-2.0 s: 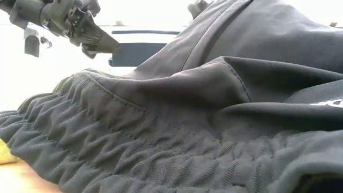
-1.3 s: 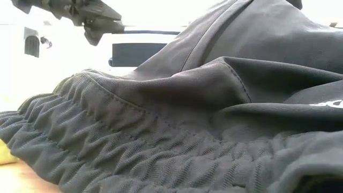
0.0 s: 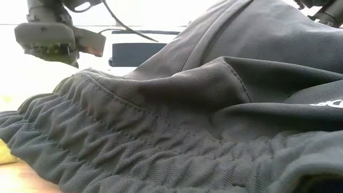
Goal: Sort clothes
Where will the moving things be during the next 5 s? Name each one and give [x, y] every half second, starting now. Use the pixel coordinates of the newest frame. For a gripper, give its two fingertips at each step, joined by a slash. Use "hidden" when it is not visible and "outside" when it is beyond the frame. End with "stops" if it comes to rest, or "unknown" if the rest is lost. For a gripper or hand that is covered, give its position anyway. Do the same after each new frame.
yellow garment: [40, 107] [48, 92] [56, 76] [79, 70] [114, 70] [121, 72] [123, 77] stops
robot's left gripper: [68, 106]/[65, 104] [55, 85]/[55, 85] outside outside outside outside [171, 49]/[173, 49] [160, 42]/[165, 40] [136, 3]/[142, 0] [110, 25]/[116, 23] [104, 73]/[113, 74]
robot's right gripper: [265, 69]/[269, 76] [265, 69]/[269, 76] [265, 72]/[269, 79] [261, 75]/[265, 81] [257, 72]/[261, 78] stops

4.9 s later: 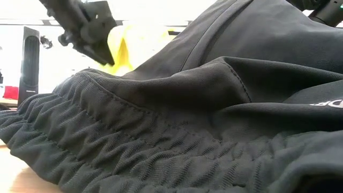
yellow garment: [123, 77] [123, 77] [134, 66] [141, 55] [151, 55] [153, 66] stops
robot's left gripper: [106, 65]/[114, 65] [104, 100]/[110, 100] [135, 44]/[135, 44] outside outside [164, 36]/[164, 36] [174, 84]/[177, 84] [173, 93]/[177, 92] [168, 48]/[172, 46] [150, 20]/[152, 17] [143, 44]/[147, 40]

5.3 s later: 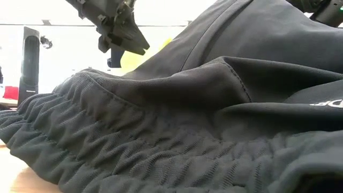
yellow garment: [154, 68] [154, 68] [154, 68] [154, 68] [154, 68] [154, 68] [154, 68] [151, 64] [154, 41] [152, 29] [163, 35]
robot's left gripper: [145, 53]/[149, 48] [159, 78]/[167, 74] [154, 109]/[159, 108] [164, 59]/[164, 59] [143, 49]/[143, 49] [124, 80]/[124, 80] [116, 76]/[116, 76] [116, 78]/[116, 78] stops
robot's right gripper: [260, 77]/[264, 82] [260, 77]/[264, 82] [260, 77]/[264, 82] [260, 77]/[264, 82] [257, 73]/[260, 79] [216, 71]/[218, 76] [173, 81]/[179, 83] [164, 63]/[164, 63] outside outside [175, 44]/[175, 44]

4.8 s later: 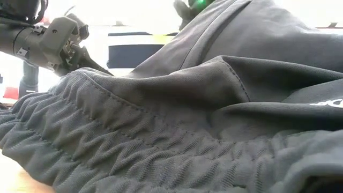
black pants with elastic waistband: [202, 110] [202, 110] [202, 110] [202, 110] [202, 110] [202, 110] [202, 110] [195, 118] [198, 100] [207, 43] [196, 38]
robot's right gripper: [179, 31]/[179, 31] [171, 67]/[171, 67] [175, 101]/[175, 101] [179, 54]/[184, 58] [211, 8]/[214, 15] [242, 7]/[240, 20] [253, 43]/[243, 54] [233, 117]/[230, 118] [203, 1]/[203, 2] outside outside

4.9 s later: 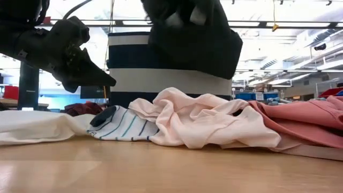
black pants with elastic waistband: [196, 33] [199, 55] [199, 61] [198, 62] [198, 62] [198, 62] [198, 62] [197, 61] [195, 55] [191, 30] [172, 23]
robot's right gripper: outside [172, 17]/[172, 17] [171, 75]/[172, 76] [168, 87]/[174, 91] [188, 16]/[192, 23] outside [232, 22]/[235, 26] [212, 51]/[217, 57] [190, 51]/[191, 51] outside outside

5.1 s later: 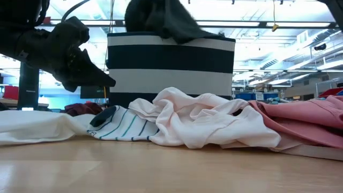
black pants with elastic waistband: [167, 24] [177, 48] hidden hidden hidden hidden hidden hidden hidden hidden hidden
teal sock: hidden hidden hidden hidden hidden hidden hidden hidden hidden [262, 73] [233, 23]
robot's left gripper: [115, 83]/[115, 83] [114, 83]/[115, 83] [114, 83]/[114, 83] [114, 83]/[114, 83] [115, 80]/[115, 80] [115, 79]/[115, 79] [116, 77]/[116, 77] stops
robot's right gripper: outside [171, 60]/[171, 60] [165, 105]/[170, 106] [178, 46]/[182, 50] [205, 7]/[208, 12] [253, 32]/[257, 36] [261, 89]/[266, 91] [265, 122]/[272, 122] [265, 123]/[265, 123] [264, 58]/[264, 58] [238, 2]/[239, 2]

